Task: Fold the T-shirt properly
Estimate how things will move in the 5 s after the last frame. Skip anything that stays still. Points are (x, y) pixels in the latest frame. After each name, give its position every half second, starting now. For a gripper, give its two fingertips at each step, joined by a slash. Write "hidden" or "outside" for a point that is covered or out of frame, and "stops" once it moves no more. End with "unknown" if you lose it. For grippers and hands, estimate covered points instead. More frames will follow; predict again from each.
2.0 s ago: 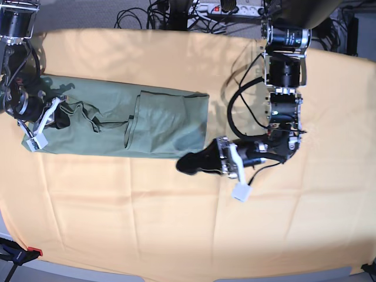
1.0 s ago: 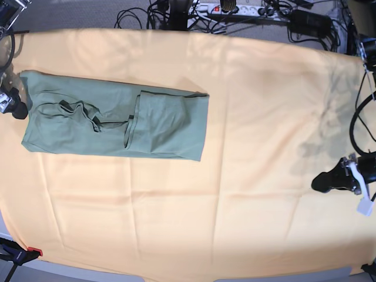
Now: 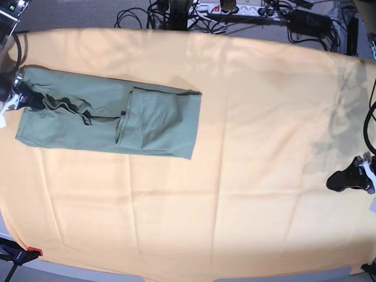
green T-shirt: (107, 115) (112, 117) (125, 120) (145, 126) (155, 126) (164, 122) (164, 122) (164, 122) (164, 122) (162, 129) (158, 138)
robot's left gripper: (330, 187)/(330, 187) (330, 188)/(330, 188) (329, 187)/(328, 187) (329, 187)/(328, 187) (328, 188)/(328, 188) (328, 188)/(328, 188) (252, 169)/(252, 169) (168, 97)/(168, 97) (169, 79)/(169, 79) (179, 92)/(179, 92) (192, 152)/(192, 152)
robot's right gripper: (41, 113)/(40, 112) (35, 124)/(34, 124) (81, 142)/(79, 144) (153, 137)/(152, 139) (201, 126)/(184, 151) (163, 156)/(157, 162) (122, 181)/(121, 182) (133, 185)/(132, 185) (144, 165)/(144, 165) (124, 160)/(123, 160) (119, 147)/(118, 148)

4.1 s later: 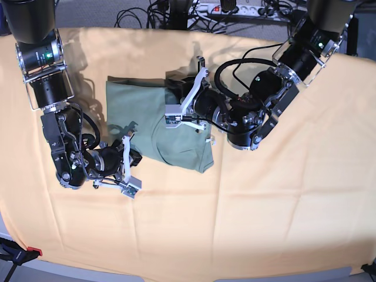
green T-shirt: (164, 122) (161, 131) (158, 140) (160, 148) (162, 139) (162, 126) stops
robot's left gripper: (170, 81)/(170, 81) (182, 104)/(182, 103) (193, 151)/(193, 151) (192, 184)/(192, 184) (214, 180)/(213, 179) (212, 167)/(212, 167) (204, 153)/(204, 153) (237, 131)/(237, 131) (280, 78)/(280, 78) outside outside
robot's right gripper: (144, 162)/(144, 163) (120, 160)/(120, 160) (114, 158)/(114, 159) (118, 163)/(117, 163) (128, 126)/(128, 127) (129, 101)/(129, 101) (77, 143)/(76, 143) (53, 121)/(53, 121) (38, 60)/(37, 60) outside outside

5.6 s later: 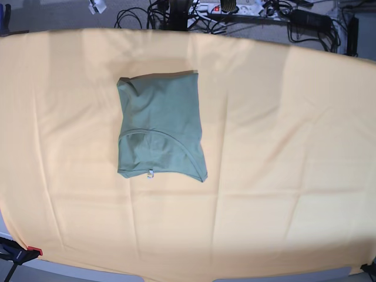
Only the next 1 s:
robot's left gripper: outside (237, 8)/(236, 8) (227, 8)/(226, 8)
robot's right gripper: outside (130, 6)/(130, 6) outside

